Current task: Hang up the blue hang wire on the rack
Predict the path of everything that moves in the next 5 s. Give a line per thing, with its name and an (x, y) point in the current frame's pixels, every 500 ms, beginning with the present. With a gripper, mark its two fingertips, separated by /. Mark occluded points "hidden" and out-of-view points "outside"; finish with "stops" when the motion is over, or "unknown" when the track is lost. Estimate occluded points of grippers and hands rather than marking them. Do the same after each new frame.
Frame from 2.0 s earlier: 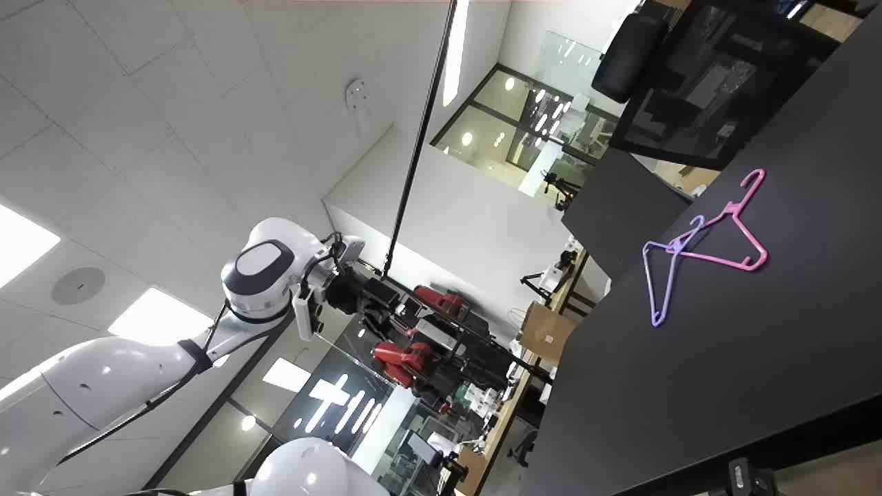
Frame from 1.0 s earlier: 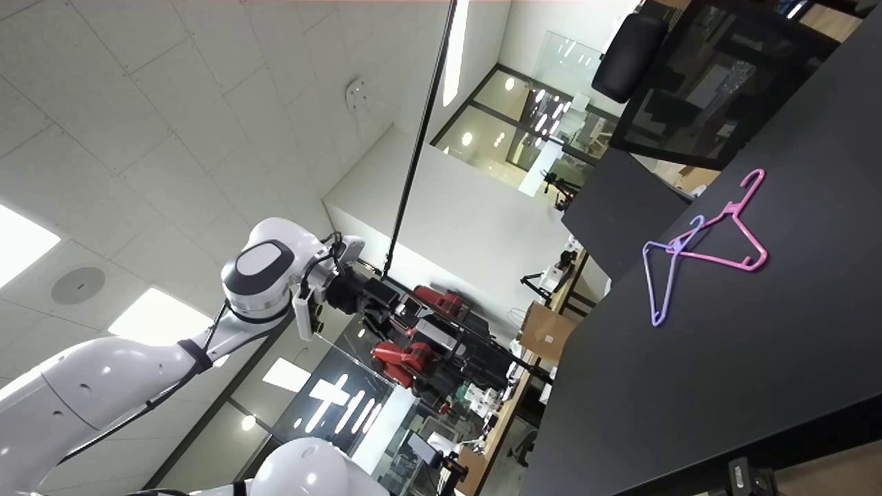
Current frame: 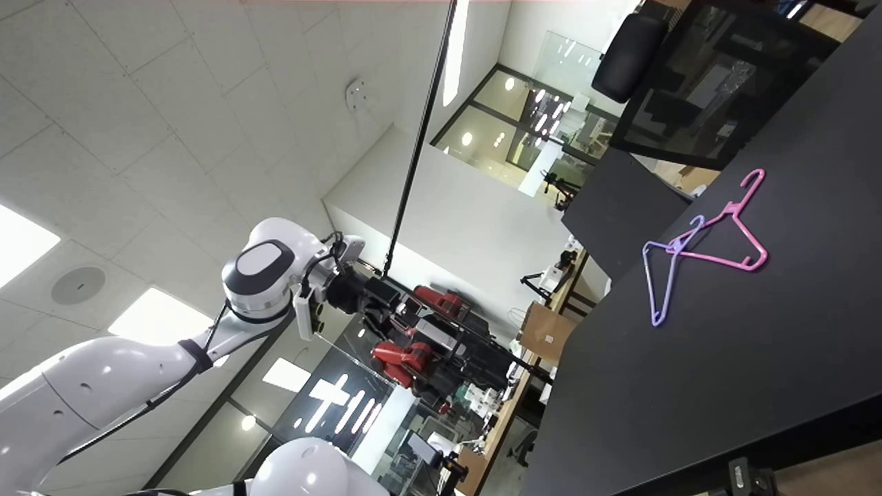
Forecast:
gripper: (417, 322)/(409, 344) (468, 284)/(452, 319) (527, 240)/(506, 277) (530, 239)/(509, 276) (530, 240)/(509, 276) (534, 237)/(513, 274) (564, 212)/(546, 249) (604, 207)/(584, 238) (647, 233)/(621, 257) (670, 255)/(642, 275) (680, 266)/(657, 281)

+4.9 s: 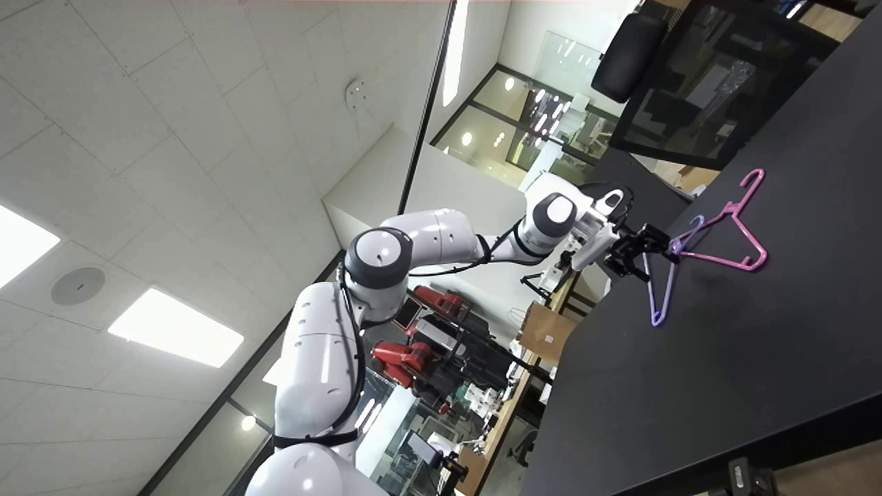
blue plastic hanger: (667, 269) (667, 269) (666, 259) (652, 216) (621, 151) (573, 81) (536, 41) (527, 40) (518, 35) (506, 25) (494, 14)
gripper: (678, 262)/(651, 280) (681, 271)/(668, 279) (675, 272)/(672, 274) (657, 221)/(656, 224) (614, 149)/(614, 153) (549, 78)/(552, 82) (509, 29)/(512, 32) (509, 38)/(511, 42) (511, 38)/(513, 42) (498, 19)/(500, 23) (480, 9)/(483, 11)

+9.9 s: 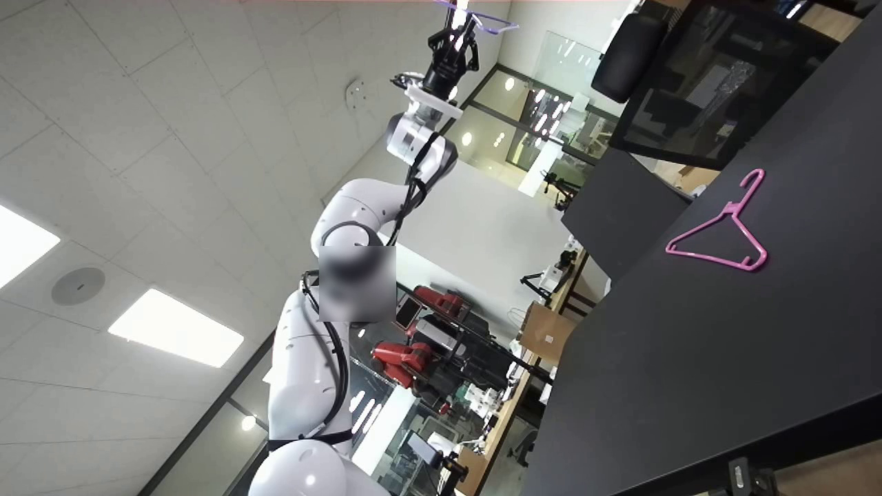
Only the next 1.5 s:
gripper: (471, 14)/(474, 16) (479, 17)/(482, 19) (488, 19)/(490, 21) (482, 11)/(497, 25)

